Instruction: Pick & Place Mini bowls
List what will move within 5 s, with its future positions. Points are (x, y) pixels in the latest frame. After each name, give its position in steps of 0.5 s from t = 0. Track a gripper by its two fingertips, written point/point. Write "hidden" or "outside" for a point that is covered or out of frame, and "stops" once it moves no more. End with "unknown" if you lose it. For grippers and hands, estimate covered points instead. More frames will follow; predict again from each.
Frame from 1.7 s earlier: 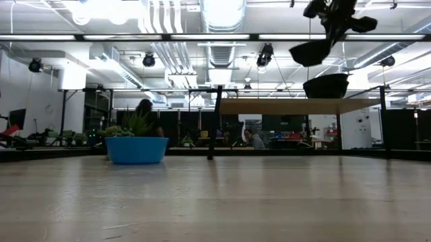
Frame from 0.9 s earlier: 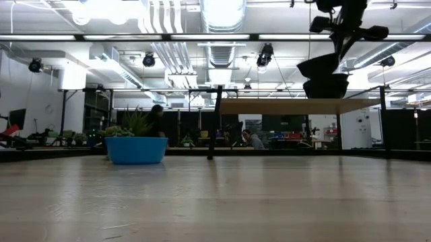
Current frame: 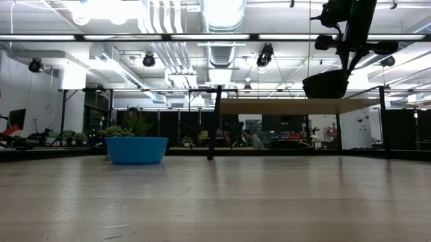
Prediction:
robot's right gripper: (344, 79)/(345, 79) (337, 77)/(347, 78) (334, 57)/(344, 61) (331, 26)/(337, 34) outside/(357, 13) outside outside outside outside outside outside

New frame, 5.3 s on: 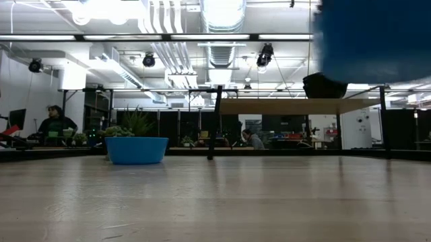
blue mini bowl: (385, 36) (289, 37) (244, 55) (219, 36) (215, 32) (209, 27) (206, 24) (208, 21) (217, 22) (232, 49) (247, 76)
robot's left gripper: outside outside outside (195, 8)/(200, 4) (190, 10)/(194, 8) (188, 10)/(192, 7) (189, 11)/(189, 11) (186, 9)/(186, 9) (202, 27)/(202, 27) (225, 41)/(225, 41) (237, 74)/(237, 74)
robot's right gripper: (418, 62)/(418, 63) (303, 39)/(303, 39) (266, 64)/(266, 64) (240, 48)/(240, 48) (235, 42)/(235, 42) (229, 35)/(229, 35) (225, 30)/(226, 31) outside/(237, 10) outside outside outside

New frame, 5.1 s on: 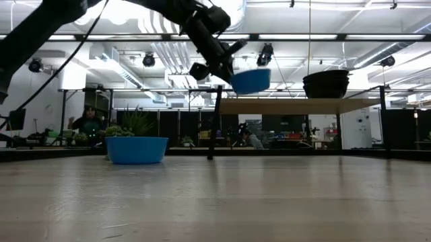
blue mini bowl: (250, 81) (250, 90) stops
blue mini bowl: (137, 150) (137, 150) (137, 150) (137, 150) (137, 150) (137, 150) (137, 150) (137, 150) (141, 150) (146, 149) (175, 99)
robot's left gripper: (236, 80)/(236, 80) (236, 86)/(237, 85) (235, 87)/(237, 85) (219, 74)/(223, 71) (174, 53)/(176, 51) (150, 90)/(152, 88) (123, 133)/(126, 133) (131, 131)/(134, 130) (134, 137)/(137, 136) (137, 143)/(140, 143) (154, 115)/(154, 115)

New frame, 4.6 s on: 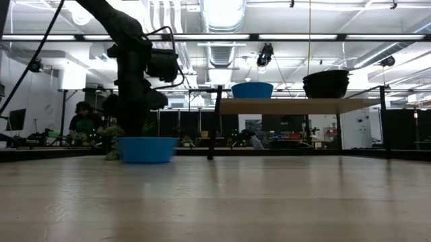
blue mini bowl: (147, 149) (182, 86) (213, 40) (237, 18) (244, 47) (245, 66) (247, 73) (249, 84) (250, 87) stops
robot's left gripper: (140, 143)/(141, 143) (166, 94)/(166, 94) (195, 34)/(195, 34) (218, 18)/(218, 18) (228, 50)/(228, 50) (226, 66)/(226, 66) (228, 74)/(228, 74) (230, 73)/(232, 71) (231, 72)/(234, 69) (229, 78)/(232, 75) (229, 67)/(232, 63)

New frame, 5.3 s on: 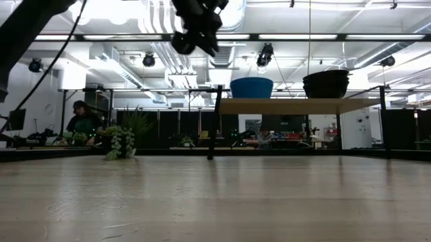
blue mini bowl: hidden hidden hidden hidden hidden hidden (4, 94) (76, 56) (139, 25) (162, 16) (186, 7)
robot's left gripper: (215, 52)/(217, 48) (157, 35)/(160, 32) (60, 49)/(61, 45) outside outside outside outside (66, 64)/(66, 64) (149, 27)/(149, 27) (175, 23)/(175, 23) (176, 4)/(176, 4)

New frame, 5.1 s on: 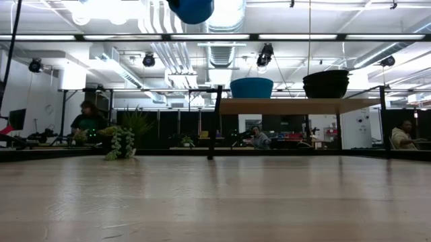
blue mini bowl: (191, 5) (192, 3) (195, 4) (197, 12) (203, 23) (227, 44) (251, 66) (249, 73) (251, 84) stops
robot's left gripper: (177, 4)/(177, 4) (177, 2)/(177, 2) (178, 1)/(178, 1) (177, 3)/(183, 1) outside outside outside outside outside outside outside
robot's right gripper: outside outside outside (210, 4)/(210, 4) (214, 22)/(214, 22) (241, 50)/(241, 50) (266, 67)/(266, 67) (265, 77)/(265, 77) (266, 87)/(267, 87) (256, 79)/(268, 84) (247, 58)/(258, 64)

